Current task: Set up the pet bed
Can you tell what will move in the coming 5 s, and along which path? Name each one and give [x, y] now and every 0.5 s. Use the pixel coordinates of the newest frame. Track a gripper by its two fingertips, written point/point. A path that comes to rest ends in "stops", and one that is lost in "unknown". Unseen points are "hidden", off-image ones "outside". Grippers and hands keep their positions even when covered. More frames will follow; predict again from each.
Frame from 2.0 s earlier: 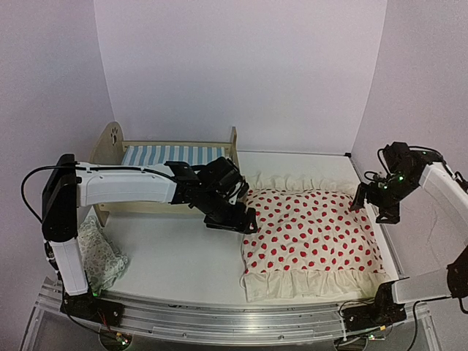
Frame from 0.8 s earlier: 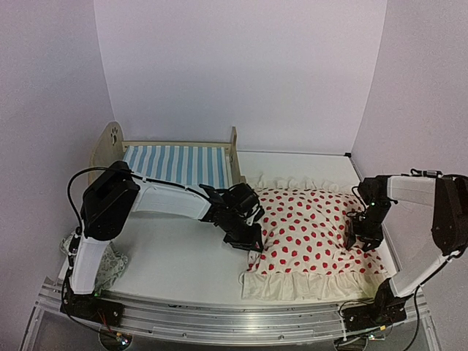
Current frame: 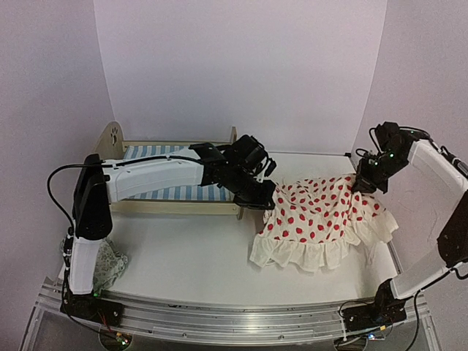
strawberry-print ruffled blanket: [319, 217] [298, 153] [238, 128] [197, 101] [169, 150] [165, 167] [163, 171] [159, 167] [158, 177] [156, 184] [156, 191]
robot's left gripper: [272, 208]/[272, 208] [228, 127]/[229, 127] [185, 77]/[185, 77] [145, 46]/[145, 46] [119, 91]/[120, 91] [116, 122]/[117, 122] [114, 118]/[115, 118] [110, 111]/[110, 111] [119, 121]/[119, 121] [117, 139]/[118, 139] [110, 168]/[110, 168]
robot's right gripper: [353, 190]/[353, 190] [342, 133]/[343, 134] [278, 108]/[279, 108] [238, 88]/[238, 89] [207, 147]/[208, 147] [211, 162]/[212, 162] [211, 160]/[217, 162] [216, 161]/[239, 161] [177, 164]/[199, 160] [163, 182]/[188, 175] [205, 151]/[224, 160]

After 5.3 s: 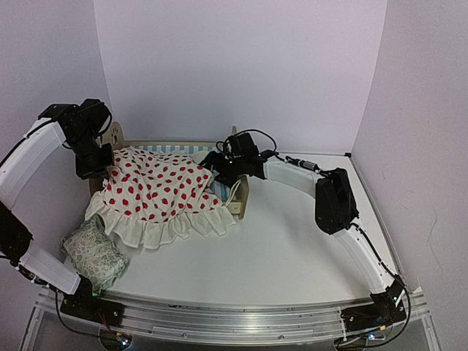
strawberry-print ruffled blanket: [156, 196] [155, 197] [155, 196] [156, 196] [156, 196] [157, 196] [164, 204] [183, 215] [205, 225] [227, 235] [227, 235]
wooden pet bed with striped mattress: [171, 176] [171, 176] [171, 176] [171, 176] [171, 176] [171, 177] [176, 184] [194, 193] [215, 201] [236, 210] [236, 210]
green floral pillow: [95, 254] [95, 254] [95, 254] [95, 254] [95, 254] [95, 254] [96, 256] [101, 258] [108, 260] [116, 262] [116, 262]
robot's left gripper: [107, 178]/[107, 177] [105, 182]/[105, 182] [106, 178]/[106, 178] [109, 177]/[109, 177] [109, 176]/[109, 176] [111, 175]/[111, 175] [120, 175]/[120, 175] [161, 201]/[161, 201] [175, 208]/[175, 208] stops
robot's right gripper: [200, 167]/[216, 179] [195, 162]/[207, 174] [200, 149]/[217, 158] [237, 162]/[261, 165] [235, 185]/[255, 186] [242, 191]/[247, 191] [254, 196]/[257, 195] [304, 210]/[308, 210] [330, 232]/[334, 231] [332, 243]/[335, 243] [330, 239]/[356, 236]

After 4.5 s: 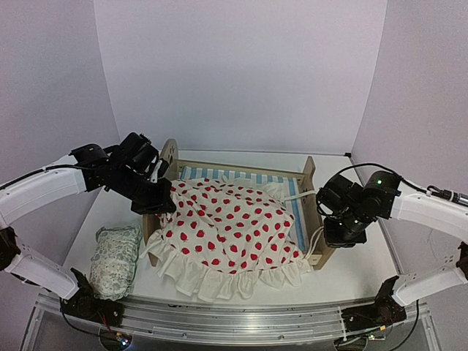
strawberry-print ruffled blanket: [227, 235] [227, 235] [227, 235] [226, 235] [226, 235] [230, 231] [240, 222] [249, 214] [247, 217] stops
robot's left gripper: [174, 210]/[174, 210] [174, 210]/[175, 210] [171, 206]/[171, 206] [168, 205]/[168, 205] [168, 205]/[168, 205] [169, 204]/[169, 204] [186, 180]/[186, 180] [183, 187]/[183, 187] [176, 184]/[196, 179] [169, 155]/[190, 148] [136, 185]/[155, 182]
robot's right gripper: [332, 243]/[335, 243] [330, 239]/[356, 236] [296, 196]/[323, 195] [274, 197]/[293, 199] [262, 198]/[280, 203] [268, 200]/[268, 200] [274, 146]/[274, 146] [292, 143]/[292, 143] [275, 154]/[298, 160] [229, 154]/[256, 154] [212, 198]/[239, 191]

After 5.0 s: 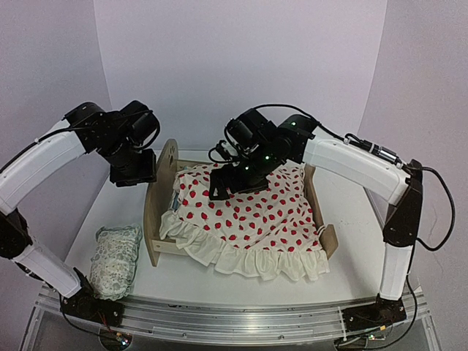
strawberry-print ruffled blanket: [247, 217] [246, 216] [244, 216] [245, 207] [245, 205] [245, 205] [245, 205] [243, 207] stops
wooden pet bed with striped mattress: [236, 210] [235, 209] [234, 208] [236, 201] [236, 199] [236, 199] [236, 199] [233, 201] stops
robot's left gripper: [137, 183]/[156, 181] [145, 186]/[156, 184] [149, 189]/[153, 189] [155, 178]/[158, 179] [155, 178]/[158, 178] [155, 178]/[159, 179] [155, 179]/[158, 179] [150, 183]/[153, 183] [148, 184]/[161, 181] [142, 165]/[166, 157] [135, 161]/[153, 154]
robot's right gripper: [211, 197]/[239, 191] [210, 205]/[238, 197] [200, 200]/[229, 192] [184, 206]/[212, 198] [184, 200]/[209, 186] [176, 211]/[200, 195] [173, 195]/[195, 179] [170, 212]/[189, 200] [174, 216]/[192, 203] [183, 219]/[195, 208] [186, 214]/[186, 213]

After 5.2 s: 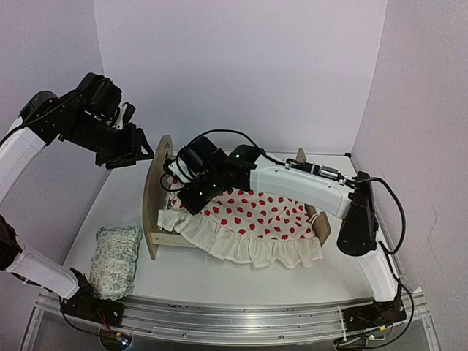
strawberry-print ruffled blanket: [242, 206] [247, 205] [251, 203] [256, 197] [257, 197] [256, 197] [253, 197] [250, 198] [251, 205] [252, 209] [252, 209]
robot's left gripper: [136, 162]/[153, 157] [137, 180]/[153, 176] [147, 187]/[158, 186] [176, 172]/[185, 177] [187, 178]/[193, 183] [189, 175]/[191, 176] [181, 155]/[183, 157] [167, 175]/[169, 177] [160, 194]/[162, 195] [161, 204]/[170, 210] [173, 196]/[180, 203]
robot's right gripper: [185, 201]/[186, 201] [191, 176]/[192, 176] [206, 162]/[206, 162] [216, 151]/[216, 151] [217, 150]/[217, 150] [216, 150]/[216, 150] [208, 151]/[209, 151] [208, 159]/[208, 159] [207, 180]/[207, 180] stops

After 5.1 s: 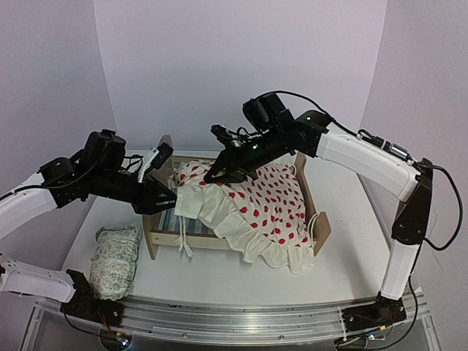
strawberry-print ruffled blanket: [252, 209] [251, 210] [249, 210] [244, 209] [240, 210] stops
robot's left gripper: [175, 197]/[180, 203] [177, 200]/[177, 201] [171, 184]/[171, 184] [165, 172]/[165, 172] [150, 172]/[150, 172] [145, 181]/[145, 181] [135, 183]/[142, 190] [134, 189]/[147, 195] [128, 212]/[137, 210] [148, 228]/[157, 225] [159, 228]/[167, 226]
robot's right gripper: [206, 181]/[206, 181] [205, 183]/[206, 183] [204, 184]/[204, 184] [197, 183]/[197, 183] [186, 189]/[187, 189] [183, 194]/[184, 194] [182, 200]/[183, 200] [181, 208]/[181, 208] [185, 199]/[185, 199] stops

